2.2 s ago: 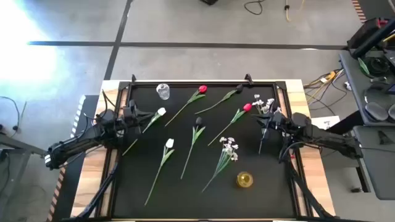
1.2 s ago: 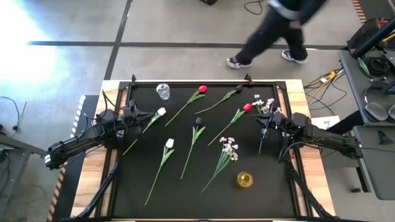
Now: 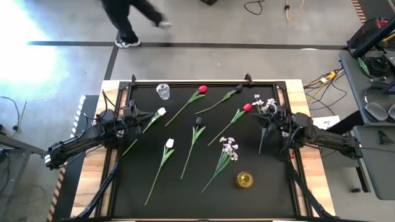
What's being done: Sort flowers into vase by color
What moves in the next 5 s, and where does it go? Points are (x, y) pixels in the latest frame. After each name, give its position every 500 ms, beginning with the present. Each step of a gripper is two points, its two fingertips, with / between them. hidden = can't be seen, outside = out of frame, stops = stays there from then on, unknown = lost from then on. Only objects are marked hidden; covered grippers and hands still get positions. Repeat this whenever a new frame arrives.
white blossom spray: (264, 117) (264, 117) (264, 117) (264, 117) (264, 117) (261, 117) (257, 118) (252, 118) (247, 131) (242, 142) (244, 140)
right gripper: (251, 116)/(252, 114) (253, 117)/(256, 116) (254, 119)/(260, 117) (256, 120)/(264, 119) (259, 121)/(268, 120) (258, 123)/(266, 123) (254, 126)/(259, 125) (249, 129)/(252, 128) (246, 144)/(247, 142) (242, 155)/(244, 154) (245, 153)/(247, 152)

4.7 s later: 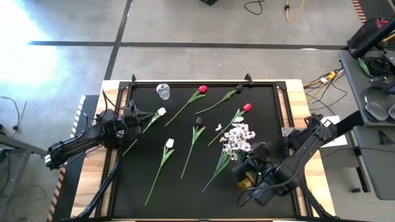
white blossom spray: (239, 144) (246, 138) (259, 145) (271, 152) (278, 158) (266, 163) (260, 164) (256, 163) (250, 172) (244, 180) (241, 184)
right gripper: (240, 157)/(242, 156) (249, 150)/(251, 149) (259, 155)/(260, 154) (269, 161)/(270, 159) (273, 165)/(274, 163) (262, 168)/(263, 167) (256, 169)/(257, 167) (252, 169)/(252, 168) (248, 175)/(248, 169) (247, 179)/(246, 170) (249, 180)/(246, 170)

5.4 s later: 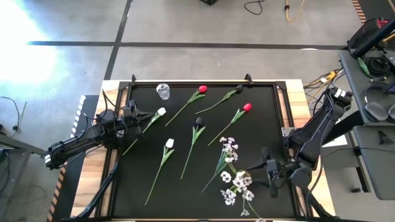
left gripper: (155, 114)/(155, 113) (155, 114)/(155, 113) (155, 114)/(155, 112) (145, 103)/(145, 102) (147, 98)/(146, 97) (162, 101)/(162, 99) (179, 99)/(182, 96) (188, 94)/(195, 89) (189, 96)/(197, 91) (193, 97)/(197, 94) (194, 96)/(196, 94)
right gripper: (251, 181)/(246, 170) (254, 161)/(253, 152) (253, 138)/(253, 133) (247, 125)/(247, 123) (246, 119)/(246, 117) (248, 112)/(248, 111) stops

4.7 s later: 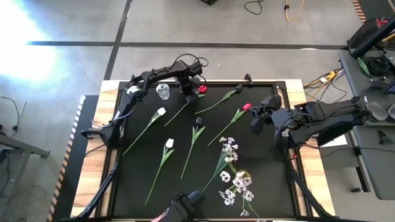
red tulip: (189, 102) (189, 101) (193, 84) (185, 58) (161, 52) (153, 59) (154, 67) stops
left gripper: (194, 97)/(196, 95) (194, 96)/(196, 94) (197, 79)/(199, 77) (185, 57)/(186, 55) (160, 55)/(160, 54) (153, 61)/(152, 59) (154, 69)/(153, 67) (154, 73)/(154, 71) (157, 79)/(152, 74) (158, 89)/(153, 83) (153, 129)/(150, 121)

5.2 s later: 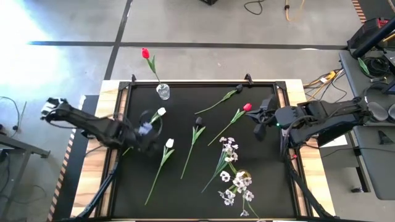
white tulip: (162, 165) (162, 165) (169, 158) (188, 133) (223, 100) (250, 103) (264, 106) (278, 107) (267, 127) (262, 142) (254, 151)
left gripper: (151, 146)/(148, 137) (162, 164)/(165, 158) (170, 157)/(172, 153) (187, 134)/(188, 132) (221, 107)/(221, 105) (246, 109)/(246, 107) (252, 111)/(252, 108) (248, 110)/(249, 102) (242, 109)/(243, 102) (219, 103)/(218, 98) (202, 103)/(200, 98)
right gripper: (246, 114)/(246, 113) (249, 117)/(249, 115) (253, 118)/(253, 116) (253, 118)/(253, 116) (249, 114)/(249, 108) (248, 107)/(249, 97) (256, 103)/(257, 96) (272, 97)/(272, 95) (258, 118)/(258, 116) (254, 131)/(254, 129) (245, 140)/(245, 138)

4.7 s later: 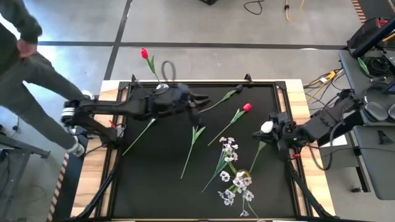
white tulip: (260, 148) (250, 154) (248, 155) (249, 154) (249, 154) (250, 154) (252, 153) (252, 155) (247, 159) (241, 163) (239, 165)
left gripper: (210, 101)/(209, 96) (196, 104)/(194, 100) (191, 105)/(189, 101) (191, 105)/(189, 101) (191, 105)/(189, 101) (191, 105)/(189, 101) (191, 105)/(189, 101) (191, 104)/(189, 100) (191, 105)/(189, 101) (191, 108)/(189, 104) (195, 113)/(193, 109)
right gripper: (252, 136)/(252, 134) (241, 142)/(241, 140) (239, 144)/(239, 142) (240, 143)/(240, 141) (240, 143)/(240, 141) (242, 142)/(242, 141) (243, 142)/(243, 140) (241, 145)/(241, 143) (236, 149)/(236, 147) (228, 152)/(229, 150) (227, 157)/(228, 154)

